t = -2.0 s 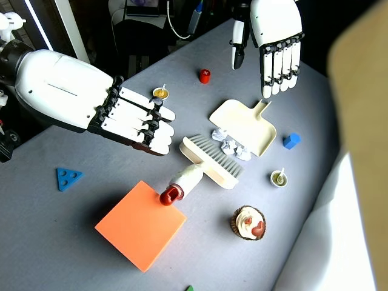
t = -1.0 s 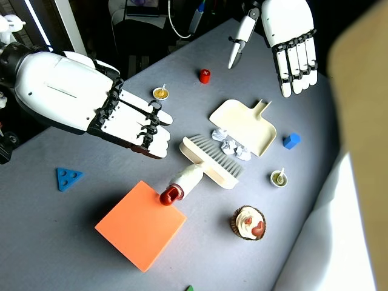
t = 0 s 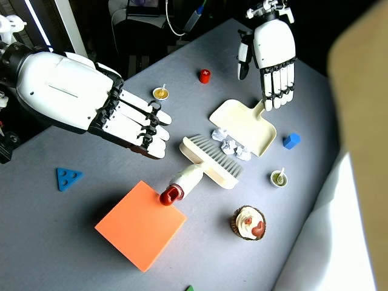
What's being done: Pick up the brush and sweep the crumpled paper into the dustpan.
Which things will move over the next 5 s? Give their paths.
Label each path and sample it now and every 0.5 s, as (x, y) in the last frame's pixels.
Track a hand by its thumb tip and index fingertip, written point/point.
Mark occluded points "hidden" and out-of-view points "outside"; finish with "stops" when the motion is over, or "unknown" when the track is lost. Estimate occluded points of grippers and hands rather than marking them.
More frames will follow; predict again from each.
cream dustpan: (244, 126) (244, 126) (244, 126) (244, 126) (244, 126) (244, 126) (244, 126) (242, 123) (237, 118) (234, 114) (237, 116)
left robot hand: (127, 96)/(161, 156) (126, 98)/(162, 153) (125, 99)/(164, 149) (124, 99)/(165, 146) (123, 99)/(166, 144) (123, 100)/(166, 143) (123, 100)/(166, 143) (123, 100)/(165, 143) (123, 101)/(165, 142) (122, 106)/(166, 143) (122, 124)/(171, 149)
right robot hand: (240, 79)/(269, 110) (242, 85)/(270, 114) (244, 90)/(272, 118) (245, 94)/(273, 121) (244, 96)/(272, 123) (245, 97)/(269, 121) (245, 97)/(267, 119) (250, 99)/(265, 117) (254, 99)/(261, 114) (253, 97)/(258, 111) (256, 98)/(261, 112)

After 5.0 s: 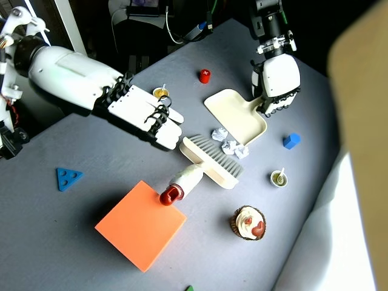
cream dustpan: (237, 116) (241, 117) (248, 118) (252, 122) (255, 126) (258, 129) stops
crumpled paper ball: (229, 147) (229, 147) (229, 147) (229, 147) (229, 147) (229, 147) (229, 147) (229, 147) (229, 147) (236, 147) (249, 154)
crumpled paper ball: (241, 152) (241, 152) (241, 152) (241, 152) (241, 152) (241, 152) (241, 152) (241, 152) (241, 152) (249, 148) (258, 146)
left robot hand: (122, 124)/(171, 149) (127, 158)/(184, 164) (142, 172)/(195, 181) (152, 178)/(201, 190) (162, 185)/(206, 199) (170, 191)/(212, 206) (173, 190)/(218, 210) (175, 191)/(219, 213) (176, 196)/(202, 211) (175, 202)/(180, 204) (170, 196)/(173, 197)
right robot hand: (256, 98)/(261, 112) (259, 99)/(264, 113) (267, 99)/(273, 113) (271, 102)/(277, 116) (275, 105)/(281, 119) (278, 108)/(284, 121) (277, 108)/(283, 122) (276, 109)/(282, 122) (279, 110)/(285, 122) stops

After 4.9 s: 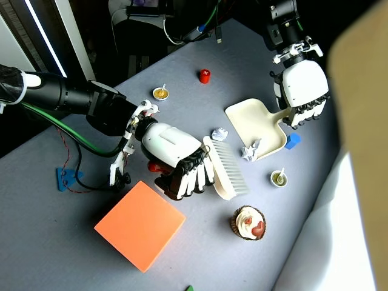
cream brush with red-tipped handle: (206, 168) (196, 165) (197, 155) (200, 140) (209, 125) (215, 126) (216, 129) (221, 127) (227, 124) (239, 115) (250, 105)
cream dustpan: (258, 128) (258, 129) (258, 128) (257, 128) (256, 128) (254, 128) (250, 129) stops
crumpled paper ball: (219, 135) (219, 133) (219, 133) (219, 133) hidden hidden hidden hidden hidden hidden (229, 124)
crumpled paper ball: (249, 154) (249, 154) (249, 153) (249, 153) (249, 153) (246, 153) (242, 153) hidden hidden hidden (237, 131)
crumpled paper ball: (258, 145) (257, 146) (257, 146) (256, 145) (255, 145) (252, 145) (247, 146) hidden hidden hidden hidden
left robot hand: (170, 195)/(175, 198) (171, 198)/(169, 195) (180, 186)/(180, 176) (190, 170)/(192, 153) (201, 153)/(204, 132) (206, 153)/(212, 130) (207, 153)/(215, 132) (215, 150)/(222, 130) (227, 146)/(231, 127) (238, 139)/(240, 115) (250, 131)/(250, 104)
right robot hand: (281, 110)/(287, 122) (282, 110)/(287, 122) (282, 109)/(288, 122) (282, 109)/(287, 122) (281, 110)/(286, 122) (278, 110)/(283, 123) (275, 111)/(280, 124) stops

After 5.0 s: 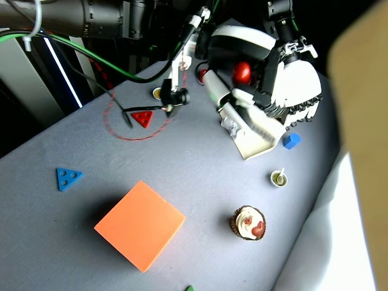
cream brush with red-tipped handle: (250, 105) (243, 113) (239, 115) (242, 104) (241, 102) (247, 99) (249, 97) (247, 98) stops
cream dustpan: (250, 129) (250, 129) (249, 129) (247, 127) (247, 127) (248, 127) (248, 126) (250, 124) (250, 122) stops
crumpled paper ball: (229, 124) hidden hidden hidden (230, 116) (231, 116) (231, 116) (231, 115) (232, 114) stops
crumpled paper ball: (237, 131) (236, 136) (236, 139) hidden (246, 124) (246, 124) (246, 123) (246, 121) stops
left robot hand: (250, 131)/(250, 104) (241, 136)/(244, 112) (238, 138)/(243, 116) (246, 125)/(249, 101) (244, 124)/(246, 102) (248, 120)/(249, 96) (250, 119)/(250, 94) (247, 120)/(249, 97) (245, 121)/(246, 98) (247, 118)/(248, 96) (244, 122)/(244, 99)

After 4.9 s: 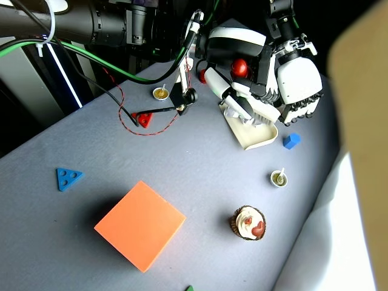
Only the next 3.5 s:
cream brush with red-tipped handle: (250, 95) (230, 110) (210, 126) (198, 136) (187, 145) (184, 144) stops
left robot hand: (250, 118)/(249, 94) (223, 139)/(223, 121) (196, 159)/(197, 147) (184, 168)/(187, 162) (175, 175)/(182, 173) (160, 166)/(194, 174) (146, 154)/(205, 173) (142, 142)/(196, 170)
right robot hand: (276, 107)/(281, 119) (273, 109)/(281, 125) (270, 111)/(281, 131) (269, 111)/(282, 132) (268, 111)/(282, 132) (269, 111)/(283, 132) (271, 110)/(285, 131) (273, 105)/(289, 126)

